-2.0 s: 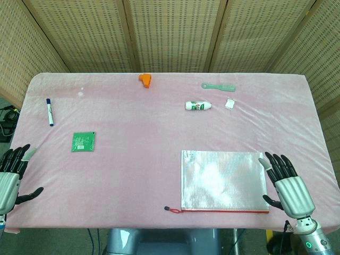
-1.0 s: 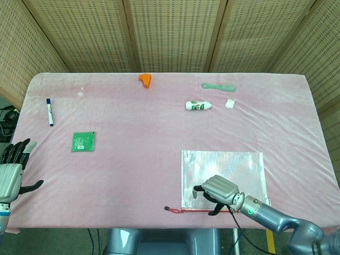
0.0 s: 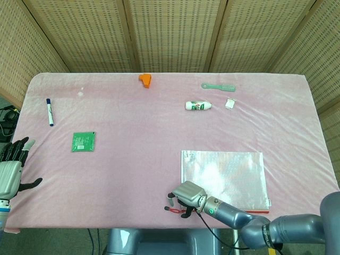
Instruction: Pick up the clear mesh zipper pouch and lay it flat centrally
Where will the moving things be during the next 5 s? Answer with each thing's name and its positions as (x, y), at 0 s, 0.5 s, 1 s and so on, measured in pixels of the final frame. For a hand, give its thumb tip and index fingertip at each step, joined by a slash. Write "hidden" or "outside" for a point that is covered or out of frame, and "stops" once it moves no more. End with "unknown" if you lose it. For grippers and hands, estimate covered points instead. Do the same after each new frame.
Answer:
clear mesh zipper pouch: (224, 182) (224, 182) (224, 182) (224, 182) (224, 182) (224, 182) (224, 182) (224, 182) (223, 180) (217, 176) (203, 174)
right robot hand: (182, 216)/(172, 206) (178, 216)/(171, 206) (180, 219)/(172, 209) (179, 219)/(172, 210) (177, 218)/(173, 211) (175, 217)/(173, 212) (174, 216)/(173, 212) (174, 214)/(173, 211) (174, 205)/(172, 202) (170, 190)/(169, 186) (162, 178)/(161, 175)

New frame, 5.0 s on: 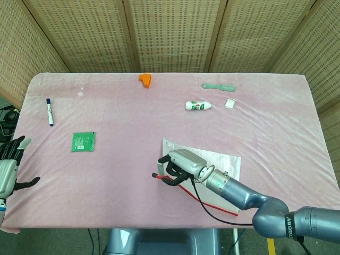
clear mesh zipper pouch: (203, 174) (187, 175) (188, 174) (188, 173) (189, 172) (189, 172) (189, 170) (188, 166) (184, 156) (176, 144) (166, 136)
left robot hand: (40, 177)/(31, 139) (51, 174)/(45, 136) (98, 169)/(102, 135) (133, 172)/(140, 146) (146, 170)/(151, 144) (155, 174)/(156, 146) (159, 168)/(159, 149) (158, 162)/(160, 152) (157, 159)/(159, 153) (156, 157)/(158, 153) (156, 155)/(158, 152)
right robot hand: (162, 178)/(161, 175) (154, 174)/(154, 170) (156, 168)/(156, 165) (157, 162)/(157, 159) (156, 160)/(156, 157) (156, 159)/(156, 156) (158, 159)/(157, 155) (161, 161)/(160, 157) (163, 165)/(162, 162) (163, 166)/(162, 163) (166, 164)/(165, 160)

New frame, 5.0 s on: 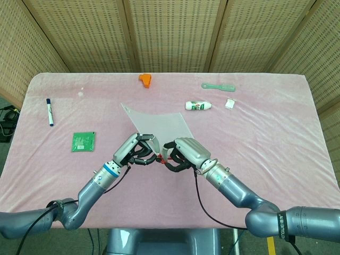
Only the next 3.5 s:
clear mesh zipper pouch: (166, 136) (161, 133) (157, 131) (154, 132) (154, 132) (156, 132) (165, 141) (171, 147)
left robot hand: (156, 155)/(158, 152) (154, 154)/(156, 151) (152, 150)/(154, 148) (148, 149)/(149, 146) (136, 138)/(137, 135) (130, 135)/(131, 132) (122, 143)/(124, 117) (79, 158)/(75, 117)
right robot hand: (166, 164)/(165, 160) (169, 160)/(169, 157) (173, 159)/(173, 156) (181, 161)/(181, 158) (198, 165)/(198, 161) (211, 161)/(210, 158) (227, 162)/(220, 140) (259, 168)/(255, 132)

